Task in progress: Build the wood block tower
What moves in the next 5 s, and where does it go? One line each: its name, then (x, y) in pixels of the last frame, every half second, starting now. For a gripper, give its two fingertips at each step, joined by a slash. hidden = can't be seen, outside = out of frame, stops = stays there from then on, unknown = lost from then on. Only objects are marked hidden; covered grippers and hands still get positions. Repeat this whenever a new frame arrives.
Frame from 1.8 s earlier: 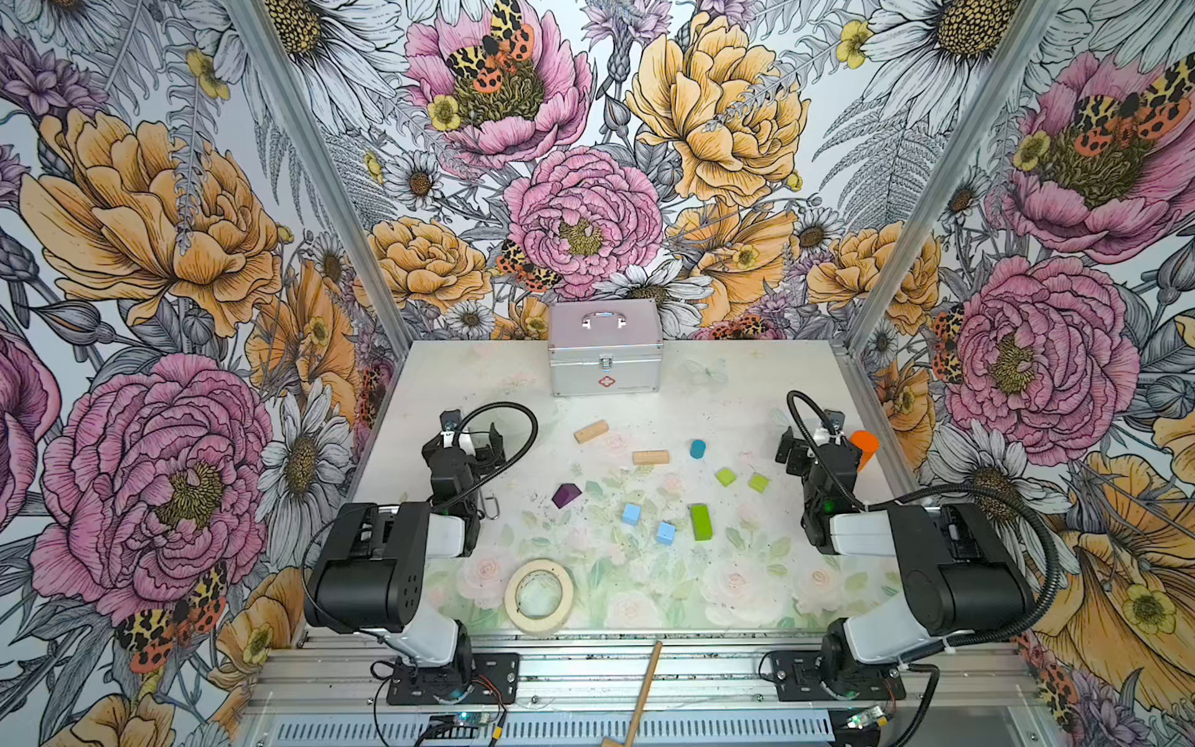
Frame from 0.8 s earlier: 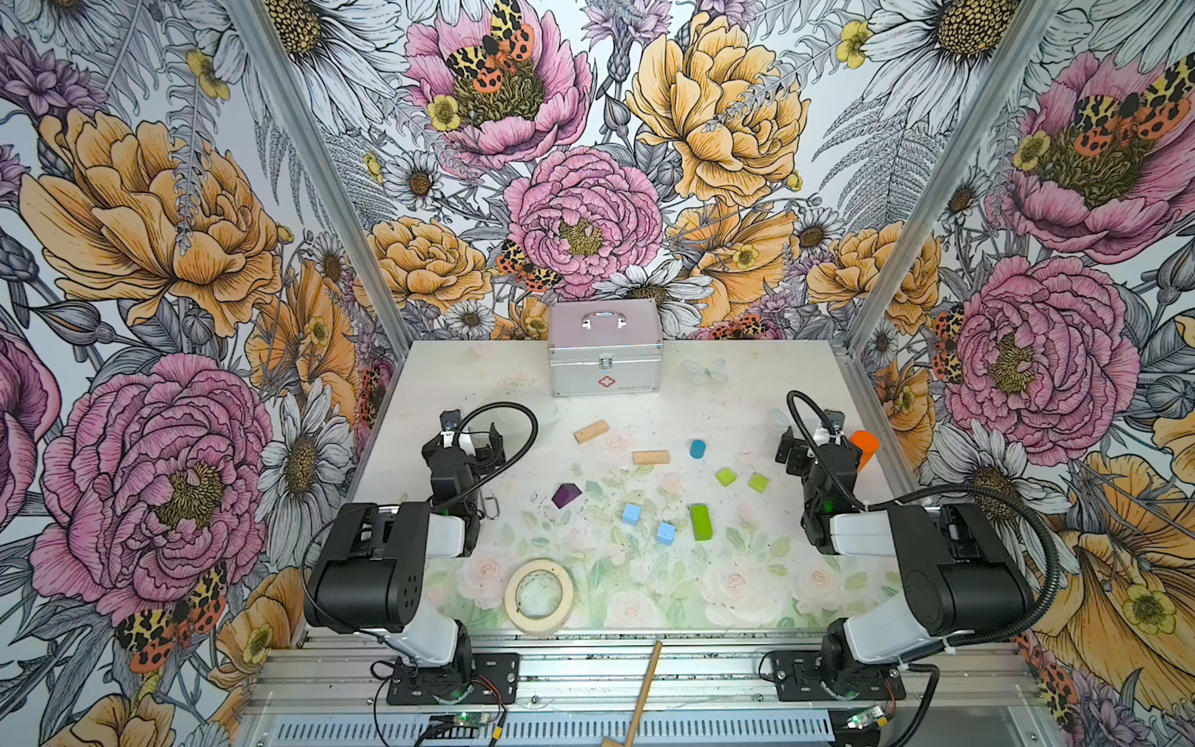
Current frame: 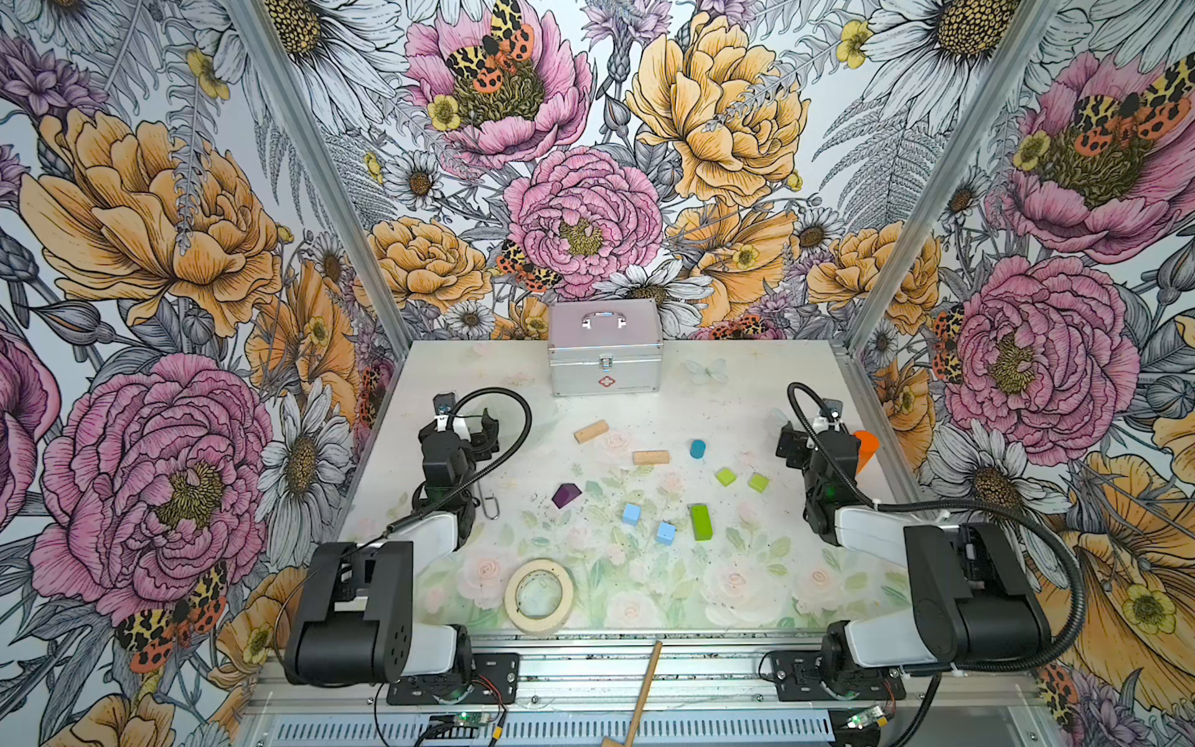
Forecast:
robot's left gripper: (445, 418)/(487, 412) (464, 389)/(505, 385) (480, 406)/(521, 404) (482, 404)/(522, 402) (484, 406)/(524, 404) (485, 406)/(525, 405) (486, 407)/(526, 406) (495, 405)/(535, 406) stops
robot's right gripper: (790, 424)/(837, 432) (733, 392)/(776, 390) (637, 431)/(680, 419) (631, 453)/(673, 445) (630, 455)/(673, 450) (634, 458)/(672, 454) (635, 458)/(667, 455) (629, 475)/(661, 473) stops

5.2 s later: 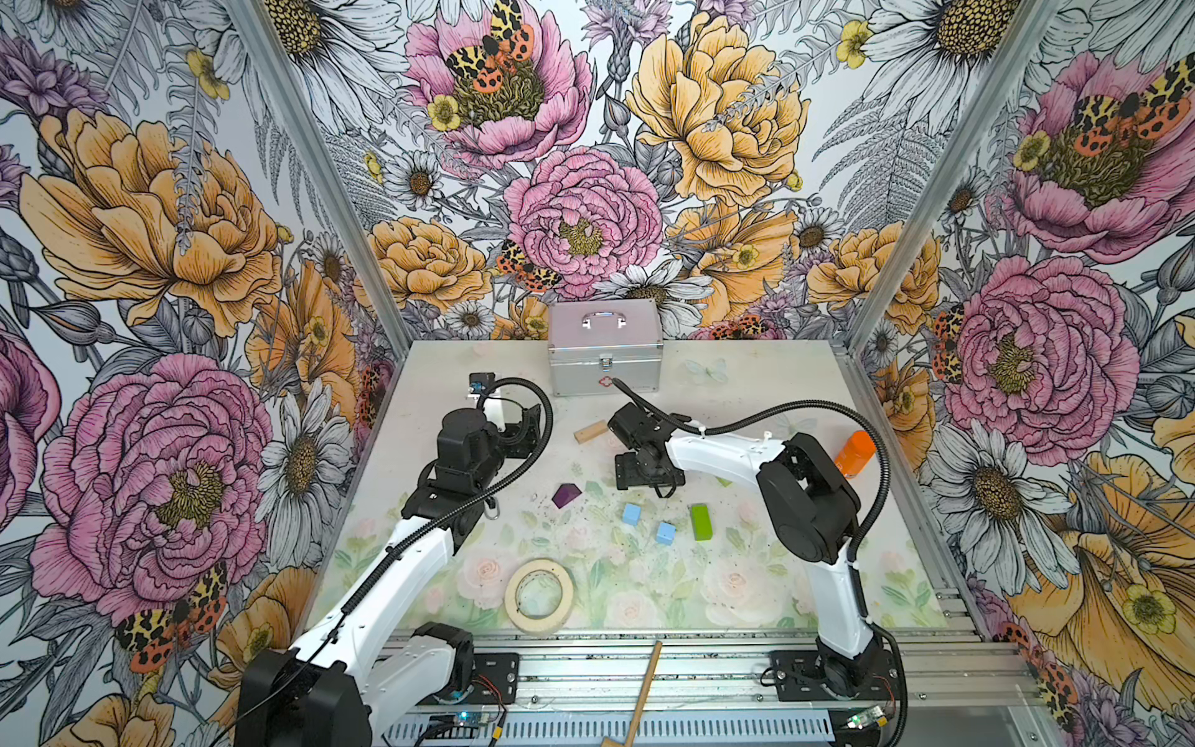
robot's right gripper: (626, 480)/(666, 478) (616, 457)/(659, 453) (582, 427)/(620, 409) (583, 442)/(615, 419) (577, 441)/(608, 418) (576, 438)/(609, 416) (580, 436)/(606, 421) (587, 442)/(613, 429) (614, 457)/(645, 450) (627, 458)/(659, 456) (629, 461)/(661, 460)

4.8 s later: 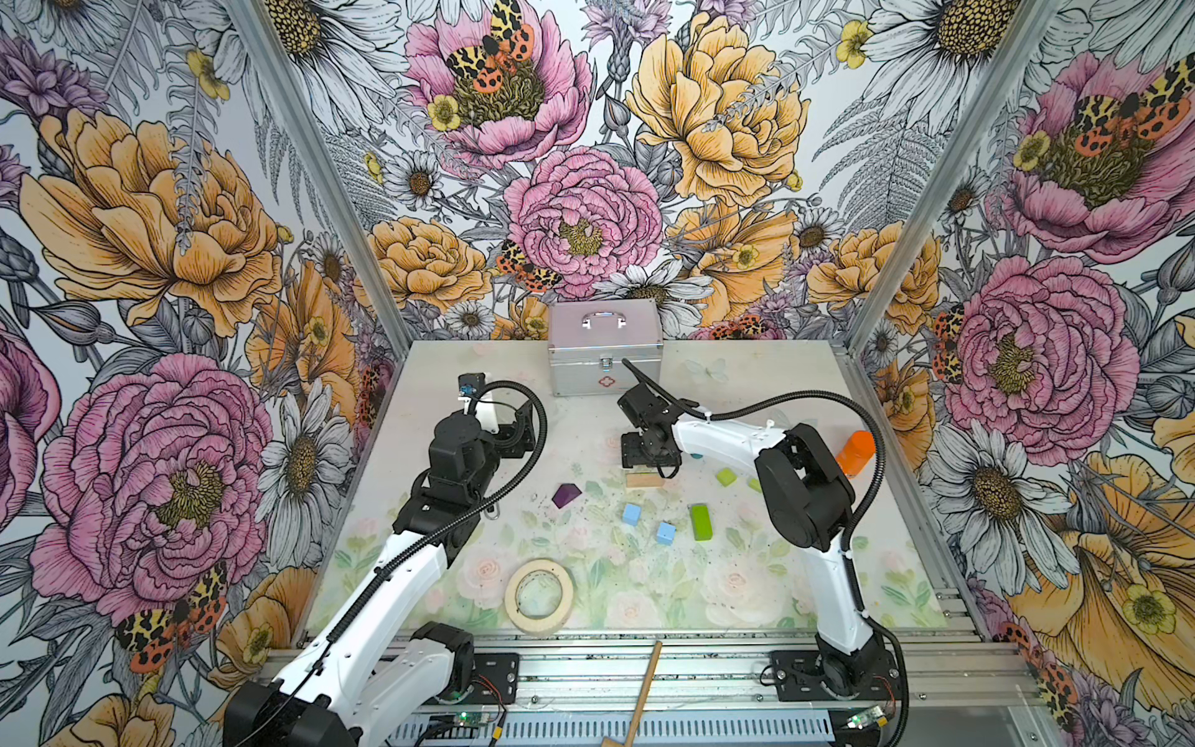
robot's left gripper: (487, 404)/(530, 404) (488, 404)/(531, 404) (488, 404)/(531, 404) (488, 404)/(531, 404) (488, 404)/(531, 404) (488, 404)/(531, 404) (488, 404)/(531, 404) (489, 404)/(532, 404) (511, 406)/(536, 407) (590, 434)/(590, 434) (607, 447)/(607, 447)
robot's right gripper: (628, 459)/(660, 458) (626, 463)/(659, 461) (626, 464)/(658, 462) (627, 466)/(659, 464) (628, 468)/(660, 467) (627, 469)/(660, 467) (626, 469)/(661, 467) (620, 471)/(664, 468) (624, 435)/(670, 434) (662, 488)/(663, 488) (641, 496)/(642, 496)

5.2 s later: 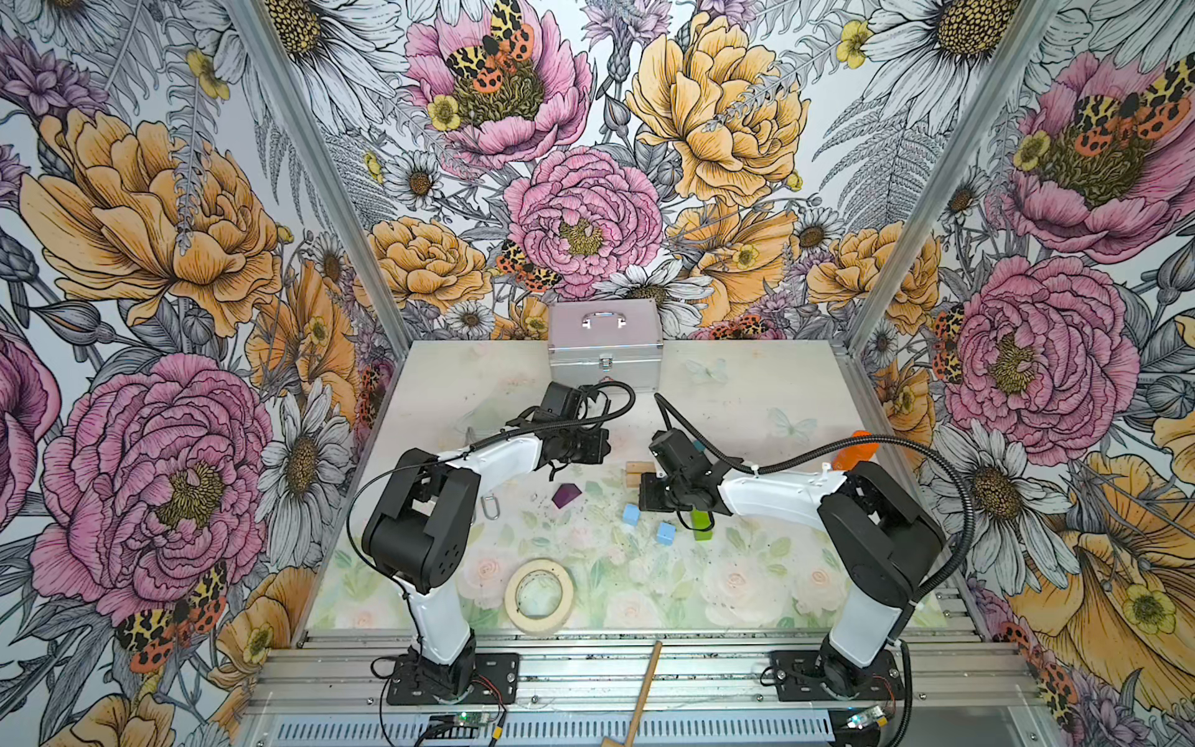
robot's left gripper: (609, 450)/(610, 450) (624, 435)/(625, 435) (646, 444)/(646, 444) (650, 448)/(650, 448) (650, 449)/(650, 449) (650, 449)/(650, 449) (650, 449)/(650, 449) (650, 449)/(650, 449) (650, 449)/(650, 449) (650, 448)/(650, 448) (640, 413)/(640, 413)
robot's right gripper: (641, 498)/(641, 498) (646, 503)/(647, 503) (647, 499)/(648, 500) (647, 495)/(648, 496) (645, 493)/(646, 494) (643, 492)/(644, 492) (641, 490)/(642, 490) (642, 490)/(643, 490) (641, 489)/(642, 489) (645, 492)/(646, 493) (659, 463)/(660, 463)

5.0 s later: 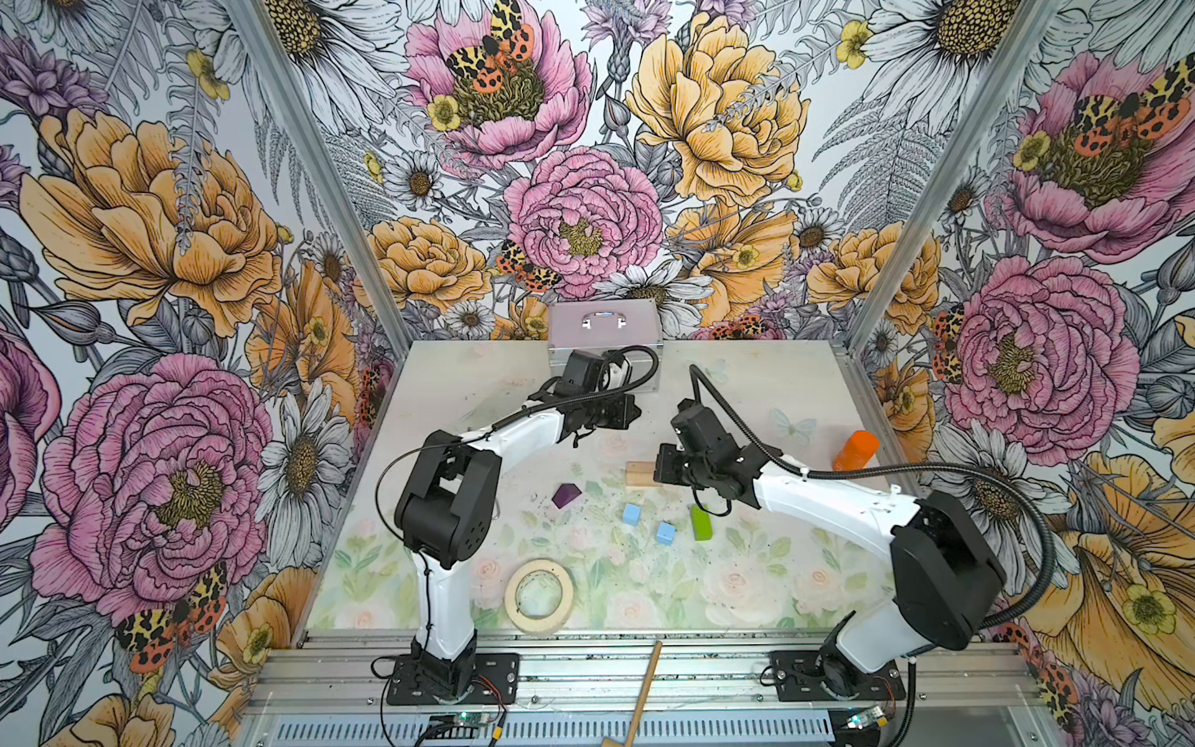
robot's left gripper: (640, 413)/(640, 413) (603, 392)/(604, 392) (580, 423)/(593, 425) (592, 461)/(612, 468) (613, 493)/(633, 504) (606, 481)/(627, 492) (572, 457)/(595, 464) stops
robot's right gripper: (659, 463)/(660, 463) (716, 455)/(718, 455) (737, 482)/(749, 484) (717, 494)/(740, 497) (700, 502)/(730, 506) (731, 484)/(764, 492) (713, 468)/(749, 464) (711, 481)/(743, 471) (711, 481)/(736, 473) (716, 479)/(727, 477) (704, 470)/(716, 468)

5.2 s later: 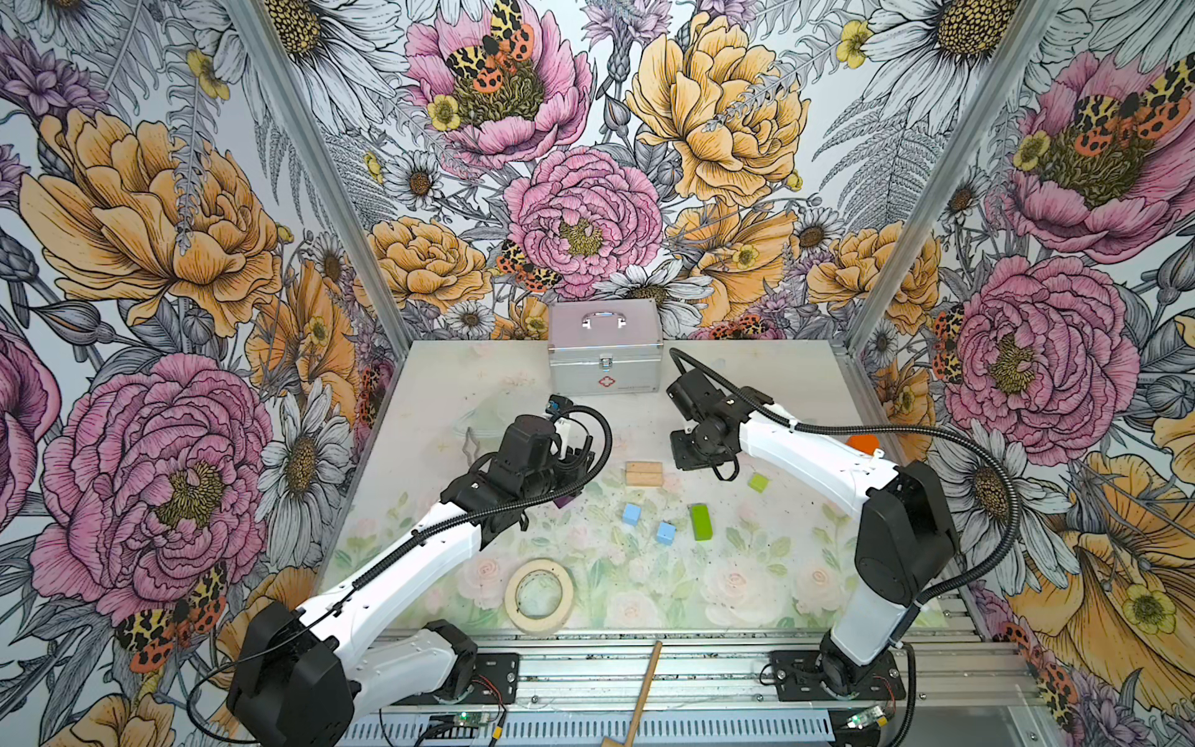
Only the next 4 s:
robot's right gripper: (682, 461)/(695, 459) (632, 472)/(645, 471) stops

